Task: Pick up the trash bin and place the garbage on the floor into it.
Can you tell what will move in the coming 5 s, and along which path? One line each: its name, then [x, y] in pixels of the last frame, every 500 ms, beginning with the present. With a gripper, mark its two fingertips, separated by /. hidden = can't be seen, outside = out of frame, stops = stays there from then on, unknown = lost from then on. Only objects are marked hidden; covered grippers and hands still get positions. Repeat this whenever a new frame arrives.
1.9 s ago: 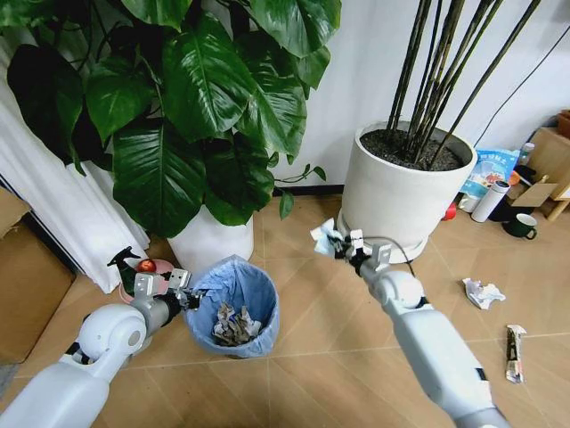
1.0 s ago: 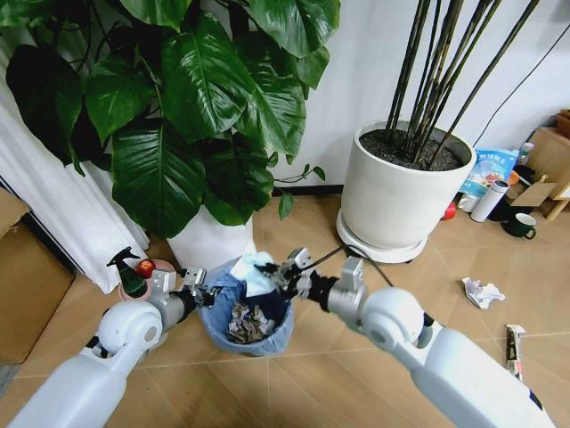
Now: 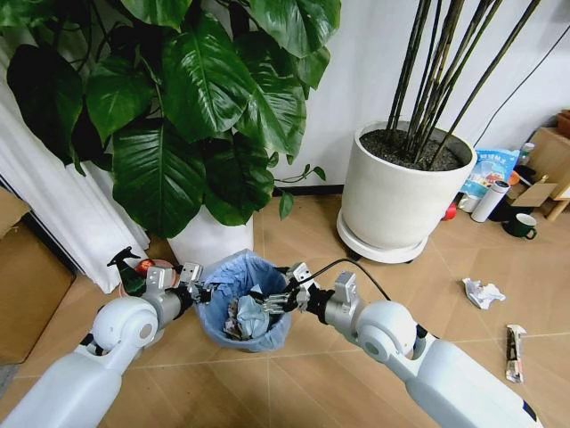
white plastic cup lid: hidden hidden hidden hidden [440, 391] [421, 392] [397, 393] [390, 393] [390, 393] [389, 392] [385, 388]
long snack wrapper: [515, 354] [515, 354] [509, 354] [498, 353] [488, 352] hidden [437, 355] stops
crumpled white paper: [483, 293] [483, 293] [477, 293] [468, 292] [460, 292] [442, 293] hidden [418, 293] stops
robot's right gripper: [273, 271]/[251, 292] [284, 259]/[259, 280] [305, 235]/[278, 252] [352, 221]/[323, 230] [365, 227]/[335, 234] [365, 231]/[336, 238] [368, 236]/[339, 243] [397, 266]/[372, 279] [412, 326]/[392, 344] [411, 359]/[393, 379] [400, 365]/[382, 384]

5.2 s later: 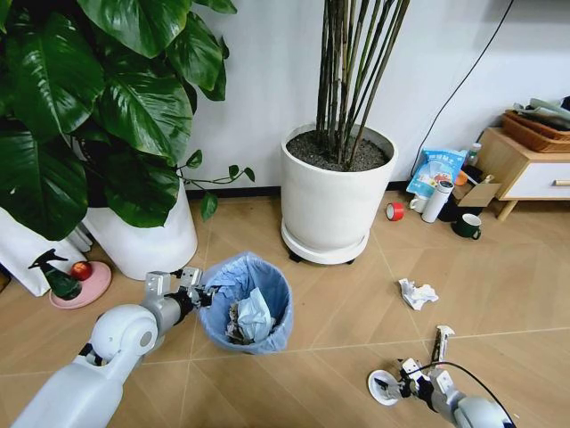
trash bin with blue liner: [246, 303] [247, 304] [246, 304] [245, 303] [244, 303] [243, 303] [248, 301] [265, 294] [275, 289] [273, 289] [268, 287]
light blue face mask: [255, 316] [256, 317] [255, 317] [254, 317] [252, 317] [253, 317] [256, 314] [273, 307] [282, 302] [280, 303] [275, 304]
white plastic cup lid: [384, 387] [379, 378] [378, 374] [377, 372] [374, 370] [372, 331] [355, 269] [319, 243] [288, 253] [276, 268] [269, 280]
robot's left gripper: [219, 285]/[219, 286] [219, 286]/[220, 287] [218, 286]/[219, 286] [218, 286]/[219, 286] [217, 286]/[217, 286] [217, 285]/[218, 286] [218, 284]/[219, 284] [244, 273]/[245, 273] [251, 268]/[251, 269] [252, 267]/[252, 267] [241, 270]/[241, 270]
robot's right gripper: [396, 363]/[377, 380] [391, 363]/[375, 376] [383, 367]/[374, 373] [378, 371]/[376, 373] [374, 368]/[372, 369] [379, 321]/[379, 321] [367, 256]/[367, 256] [324, 228]/[324, 229] [294, 246]/[293, 247] [293, 248]/[281, 262] [349, 228]/[323, 243]

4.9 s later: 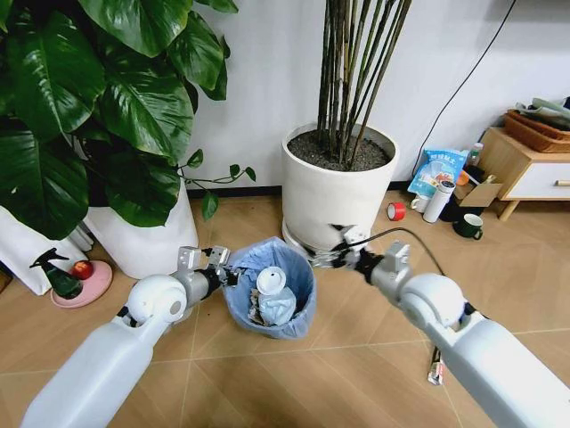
long snack wrapper: [439, 355] [439, 355] [439, 355] [439, 354] [438, 352] [429, 338] [436, 251] [349, 210] [280, 211] [260, 247] [254, 290]
robot's right gripper: [324, 227]/[300, 246] [419, 281]/[389, 284] [460, 351]/[428, 342] [448, 367]/[420, 356] [433, 365]/[422, 360] [430, 354]/[430, 354] [441, 276]/[441, 276] [356, 219]/[356, 219] [286, 236]/[286, 236] [287, 247]/[280, 254] [314, 231]/[291, 247]

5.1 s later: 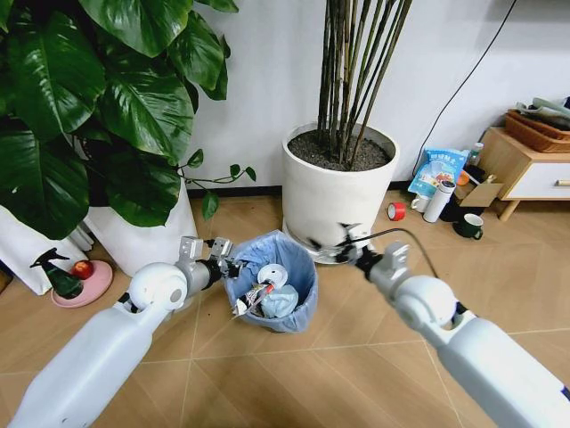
trash bin with blue liner: [272, 282] [266, 285] [265, 288] [264, 289] [265, 291] [264, 290] [266, 289] [268, 291] [270, 290] [272, 288] [274, 285]
light blue face mask: [279, 300] [274, 305] [273, 307] [272, 309] [272, 310] [272, 309] [274, 309] [276, 311] [278, 311] [280, 308] [282, 304]
long snack wrapper: [253, 299] [249, 304] [248, 307] [248, 309] [249, 311] [250, 310] [252, 310] [254, 313] [256, 312] [258, 309] [260, 305]
crumpled white paper: hidden [418, 293] [418, 293] [418, 293] [418, 293] [420, 291] [427, 285] [406, 228] [377, 204] [335, 231] [293, 258]
robot's right gripper: [326, 227]/[301, 242] [414, 263]/[386, 265] [429, 285]/[402, 285] [422, 291]/[396, 288] [418, 295]/[401, 292] [414, 296]/[410, 296] [424, 290]/[424, 290] [419, 239]/[419, 239] [357, 199]/[357, 199] [283, 240]/[283, 240] [277, 260]/[270, 264]

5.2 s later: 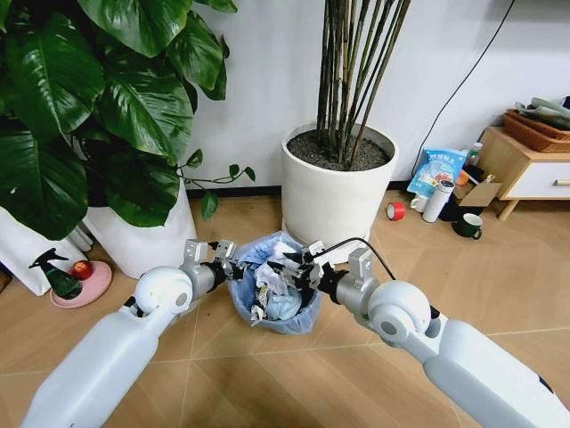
trash bin with blue liner: [274, 284] [268, 284] [260, 286] [263, 292] [265, 295] [266, 297] stops
light blue face mask: [283, 303] [276, 304] [269, 306] [271, 312] [274, 317] [276, 318] [276, 318] stops
long snack wrapper: [261, 304] [254, 306] [246, 310] [249, 315] [252, 320] [253, 322] [254, 323] stops
crumpled white paper: [276, 269] [269, 270] [263, 272] [265, 277] [267, 280] [269, 282] stops
robot's left gripper: [251, 262]/[251, 263] [245, 264]/[245, 264] [234, 265]/[235, 265] [237, 270]/[238, 271] [238, 276]/[239, 276] [239, 276]/[240, 277] stops
robot's right gripper: [284, 255]/[271, 263] [323, 226]/[295, 236] [384, 221]/[351, 227] [418, 248]/[382, 250] [427, 263]/[388, 264] [424, 270]/[384, 272] [417, 278]/[377, 282] [416, 280]/[376, 284] [415, 283]/[376, 287] [414, 284]/[375, 289] [409, 288]/[371, 292]

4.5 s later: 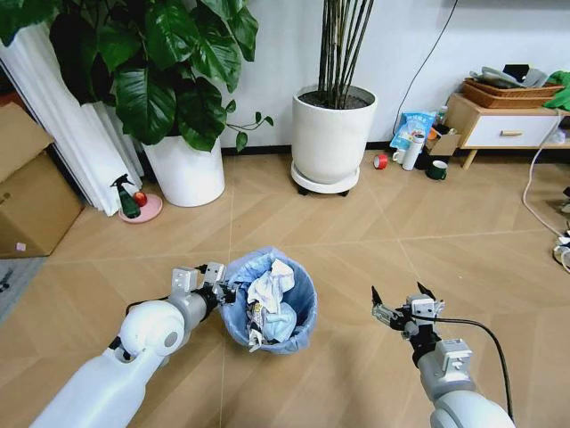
trash bin with blue liner: [269, 300] [269, 300] [269, 300] [269, 301] [267, 298] [264, 295] [262, 298] [261, 302] [260, 305] [257, 305] [236, 298]
light blue face mask: [279, 322] [280, 320] [280, 321] [281, 323] [277, 319] [274, 315] [273, 318] [272, 322] [271, 325] [269, 324] [250, 314]
long snack wrapper: [256, 326] [257, 325] [258, 326] [258, 327] [255, 324] [253, 320] [252, 323] [251, 328] [250, 331] [248, 331] [230, 322]
crumpled white paper: [271, 285] [272, 284] [272, 285] [272, 286] [269, 283] [266, 280] [264, 283] [263, 287] [262, 290] [259, 290] [236, 282]
robot's left gripper: [240, 282]/[241, 282] [240, 281]/[241, 281] [238, 282]/[239, 283] [240, 285]/[241, 285] [230, 282]/[231, 282] [236, 279]/[236, 279] [231, 281]/[231, 281] [232, 285]/[233, 286] [231, 287]/[232, 288] [231, 291]/[232, 291] [208, 284]/[209, 284]
robot's right gripper: [414, 284]/[375, 289] [409, 288]/[371, 292] [408, 295]/[371, 299] [407, 297]/[371, 302] [403, 295]/[367, 300] [406, 289]/[370, 294] [398, 293]/[363, 298] [399, 297]/[363, 302] stops

